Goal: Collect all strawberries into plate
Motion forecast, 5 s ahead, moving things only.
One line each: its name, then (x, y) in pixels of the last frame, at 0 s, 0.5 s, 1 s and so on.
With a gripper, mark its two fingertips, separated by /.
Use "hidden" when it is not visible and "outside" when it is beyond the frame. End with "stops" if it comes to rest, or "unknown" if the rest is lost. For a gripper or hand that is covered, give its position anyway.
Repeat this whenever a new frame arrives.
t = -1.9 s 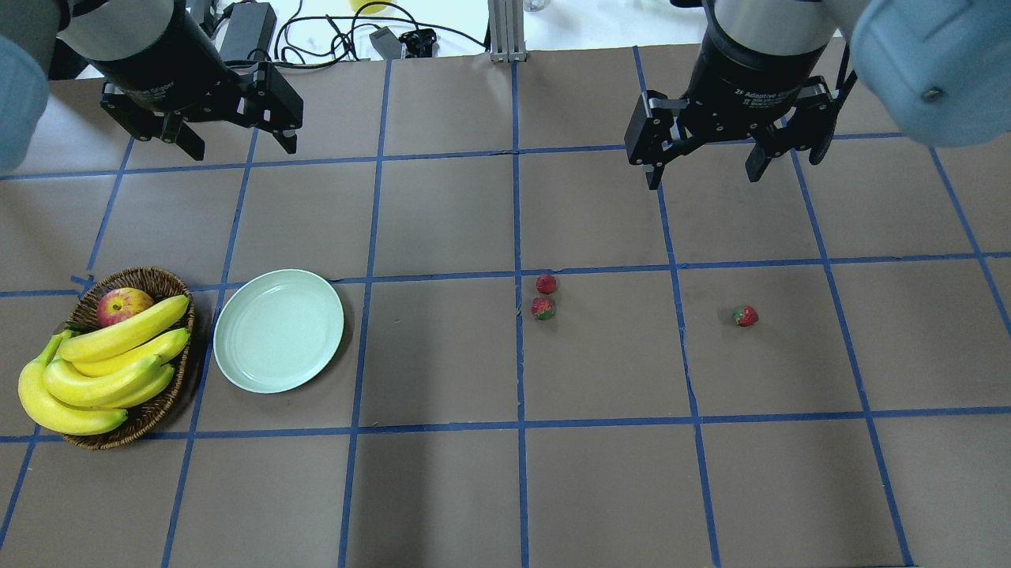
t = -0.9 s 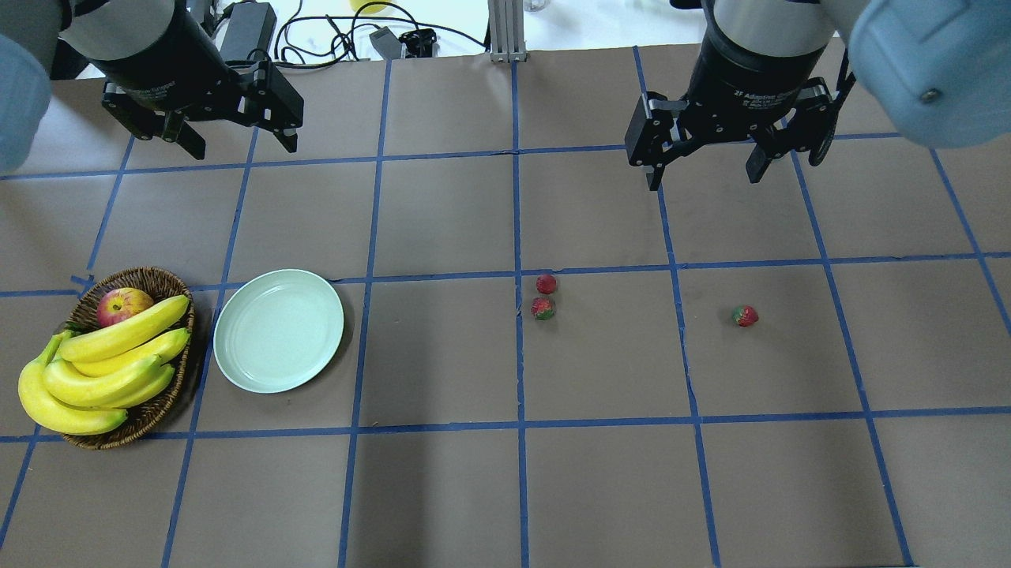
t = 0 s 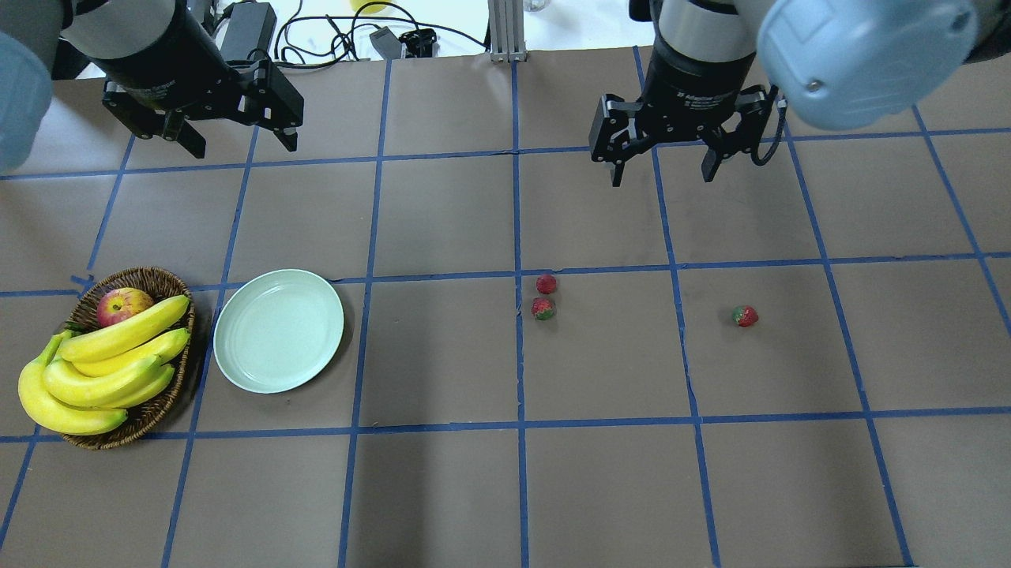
red strawberry: (547, 284) (547, 284) (547, 284) (544, 283) (524, 276) (486, 286) (461, 307) (452, 320) stops
robot's left gripper: (208, 152)/(292, 145) (207, 152)/(291, 145) (208, 154)/(292, 146) (206, 153)/(290, 145) (205, 153)/(290, 145) (204, 153)/(288, 146) (201, 153)/(285, 146) (200, 154)/(284, 147) (214, 152)/(295, 144) (305, 192)/(372, 183) (376, 265)/(435, 254)
robot's right gripper: (615, 180)/(699, 177) (527, 216)/(596, 217) (513, 256)/(570, 258) (522, 284)/(572, 286) (535, 285)/(553, 286) (475, 289)/(494, 292) (441, 322)/(461, 324) (442, 296)/(498, 301) (518, 247)/(580, 248) (536, 274)/(594, 278) (528, 293)/(582, 298)

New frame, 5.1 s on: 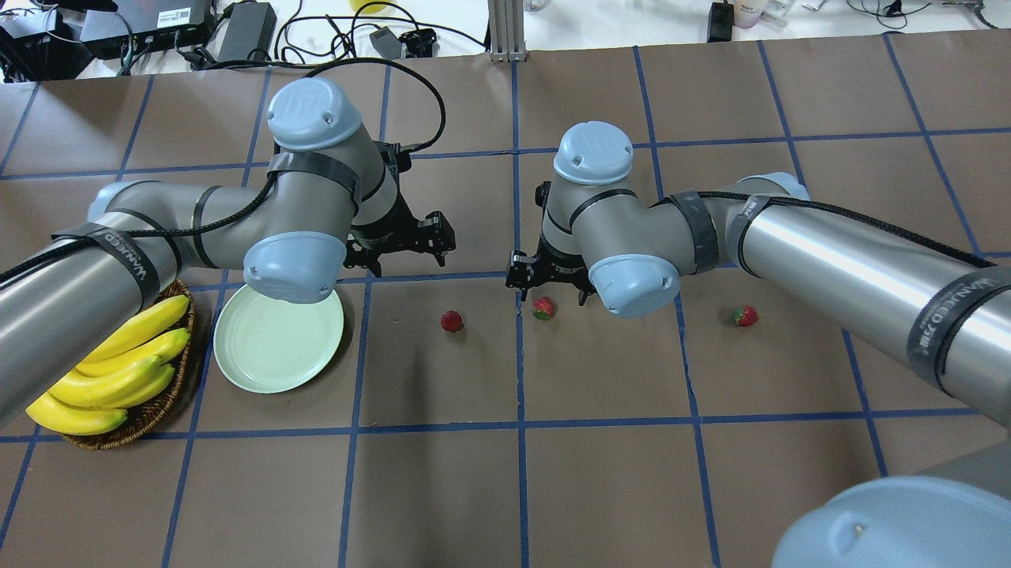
red strawberry: (452, 320) (452, 320) (452, 320) (452, 320) (452, 320) (446, 321) (434, 310) (350, 289) (280, 290) (266, 316) (258, 345)
red strawberry: (542, 308) (549, 309) (550, 295) (551, 280) (550, 276) (548, 275) (541, 279) (494, 297) (455, 321) (449, 322) (446, 320)
robot's left gripper: (381, 271)/(440, 261) (404, 314)/(460, 304) (409, 333)/(464, 324) (422, 332)/(469, 324) (427, 324)/(470, 317) (439, 324)/(462, 320) (432, 314)/(451, 311) (350, 290)/(368, 288) (277, 290)/(295, 290) (256, 301)/(281, 302) (260, 295)/(313, 296)
robot's right gripper: (526, 296)/(579, 300) (528, 314)/(567, 317) (538, 307)/(557, 308) (538, 291)/(558, 292) (537, 287)/(557, 288) (535, 284)/(555, 286) (528, 288)/(548, 290) (484, 303)/(505, 305) (442, 325)/(463, 327) (439, 305)/(496, 308) (533, 247)/(595, 246)

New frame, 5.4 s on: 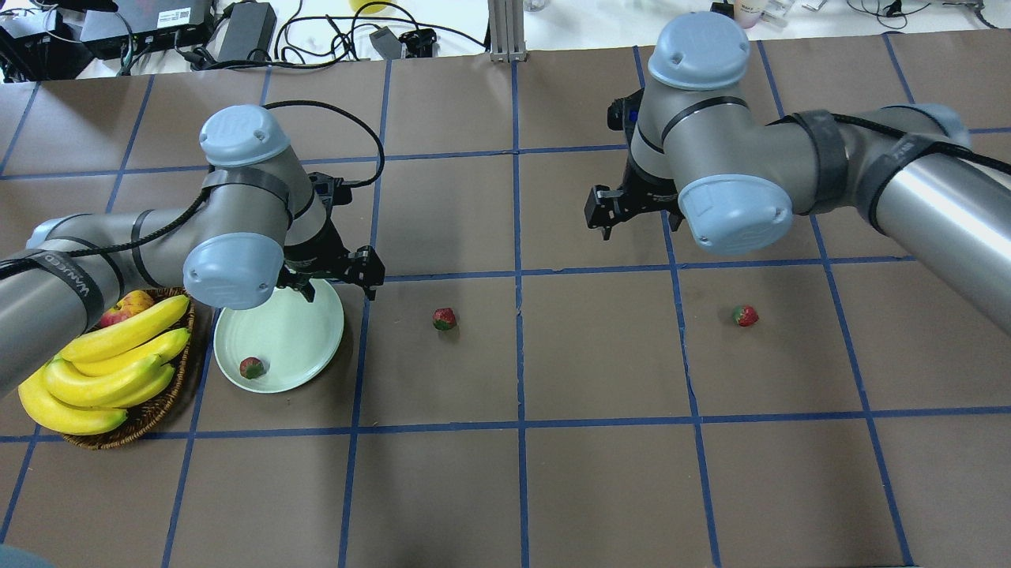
red strawberry: (444, 319) (444, 319) (444, 319) (444, 317) (441, 316) (366, 299) (303, 287) (295, 296) (286, 304) stops
red strawberry: (744, 316) (744, 316) (744, 316) (744, 315) (749, 309) (689, 291) (624, 281) (551, 302) (477, 323) (451, 330) (455, 328)
robot's left gripper: (312, 297)/(367, 295) (380, 299)/(433, 292) (416, 306)/(460, 301) (430, 321)/(460, 318) (434, 326)/(455, 325) (377, 292)/(397, 292) (288, 296)/(308, 297) (256, 310)/(276, 311) (234, 307)/(279, 308) (227, 292)/(280, 293) (305, 285)/(355, 284)
robot's right gripper: (603, 234)/(665, 227) (679, 275)/(735, 265) (717, 312)/(770, 301) (720, 323)/(761, 314) (733, 315)/(755, 311) (703, 289)/(726, 286) (594, 282)/(618, 284) (473, 309)/(496, 312) (439, 320)/(464, 324) (447, 279)/(508, 283) (556, 223)/(627, 225)

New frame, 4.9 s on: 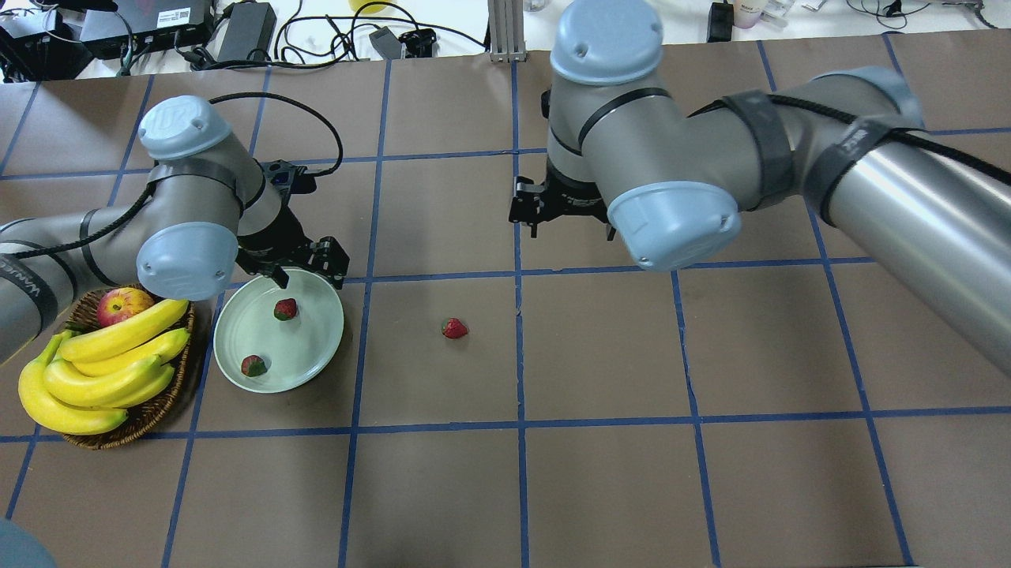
red strawberry: (455, 328) (455, 328) (456, 328) (458, 328) (456, 322) (400, 294) (319, 283) (287, 305) (294, 317) (303, 322) (308, 323)
robot's left gripper: (287, 285)/(338, 285) (391, 296)/(443, 291) (432, 322)/(483, 316) (440, 332)/(482, 329) (450, 330)/(473, 328) (402, 297)/(425, 298) (304, 282)/(327, 283) (282, 312)/(305, 314) (264, 303)/(311, 306) (188, 226)/(252, 230) (148, 170)/(226, 178)
robot's right gripper: (537, 231)/(606, 234) (637, 173)/(719, 172) (655, 139)/(743, 134) (654, 147)/(741, 140) stops

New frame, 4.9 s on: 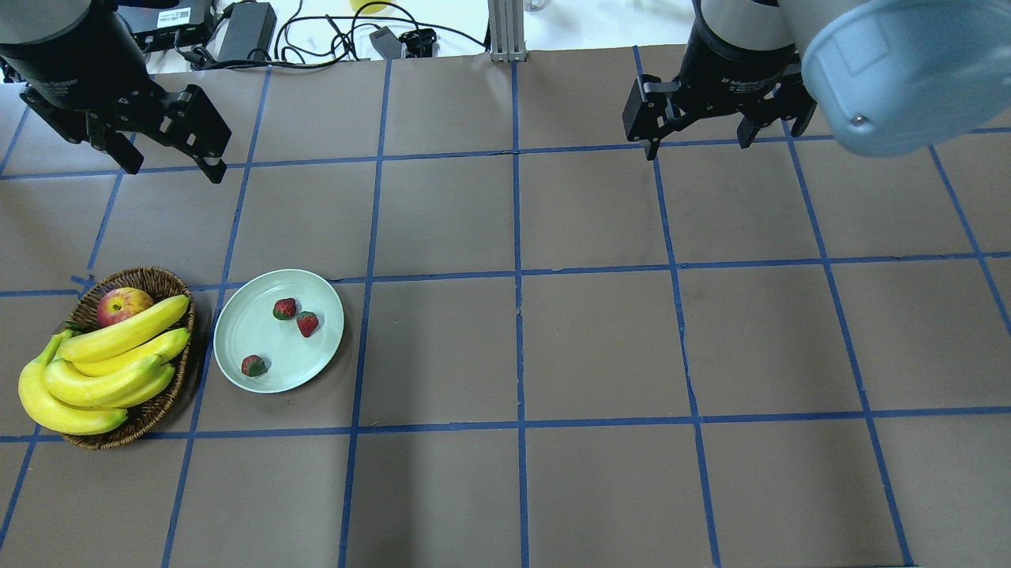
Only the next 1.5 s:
robot's left gripper: (143, 171)/(220, 178) (180, 174)/(260, 184) (189, 168)/(270, 174) (193, 159)/(273, 163)

